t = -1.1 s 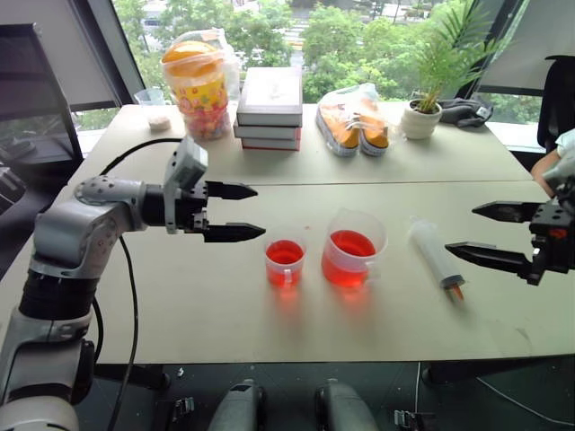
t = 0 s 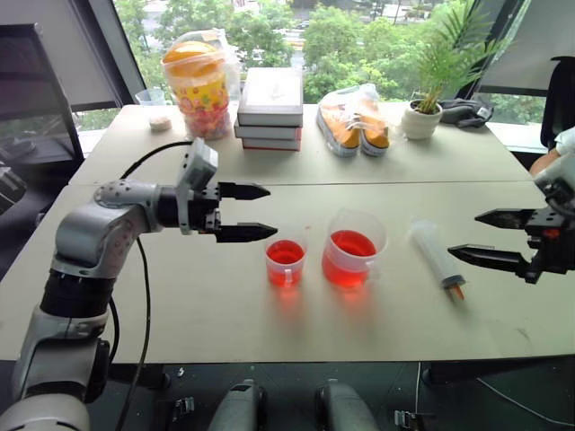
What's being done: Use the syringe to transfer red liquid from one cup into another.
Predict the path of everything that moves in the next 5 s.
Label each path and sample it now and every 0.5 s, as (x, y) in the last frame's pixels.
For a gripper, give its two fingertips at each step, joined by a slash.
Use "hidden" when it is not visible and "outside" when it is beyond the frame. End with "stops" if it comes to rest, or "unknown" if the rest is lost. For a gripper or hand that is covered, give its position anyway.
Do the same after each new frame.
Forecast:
large clear syringe with orange tip: (438, 257) (438, 257) (437, 218) (435, 170) (409, 150) (370, 196) (362, 209) (359, 215) (363, 212) (363, 203) (361, 197)
left gripper: (270, 193)/(279, 231) (295, 194)/(301, 233) (297, 188)/(304, 225) (298, 179)/(306, 214) (310, 168)/(317, 205) (335, 163)/(339, 202) (359, 172)/(364, 213) (377, 181)/(380, 195) (380, 175)/(382, 180) (376, 159)/(379, 167) (362, 142)/(369, 174)
right gripper: (474, 218)/(447, 250) (442, 223)/(428, 229) (435, 194)/(418, 204) (435, 151)/(413, 165) (414, 135)/(386, 144) (379, 182)/(350, 190) (369, 194)/(343, 206) (366, 199)/(339, 210) (370, 198)/(343, 209) (369, 195)/(343, 206) (367, 192)/(341, 204)

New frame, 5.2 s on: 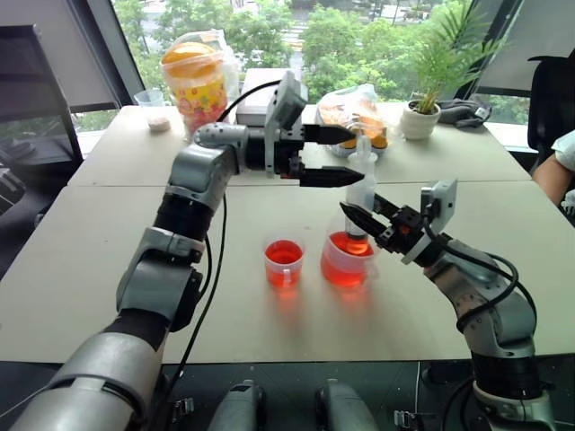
large clear syringe with orange tip: (360, 195) (342, 143) (308, 142) (287, 185) (287, 190) (284, 191) (282, 191) (288, 178) (335, 134) (413, 154) (442, 244)
left gripper: (357, 136)/(366, 176) (293, 139)/(306, 172) (252, 136)/(265, 167) (263, 122)/(274, 152) (281, 113)/(286, 139) (281, 122)/(285, 140) (281, 130)/(284, 141) (271, 131)/(278, 148) (256, 136)/(268, 168) (260, 166)/(270, 199) (268, 181)/(278, 215)
right gripper: (366, 191)/(340, 203) (348, 141)/(317, 155) (313, 138)/(283, 155) (291, 178)/(267, 196) (291, 183)/(268, 201) (289, 180)/(265, 198) (286, 176)/(262, 194) (292, 160)/(267, 177) (343, 115)/(314, 127) (416, 132)/(392, 140) (437, 224)/(420, 233)

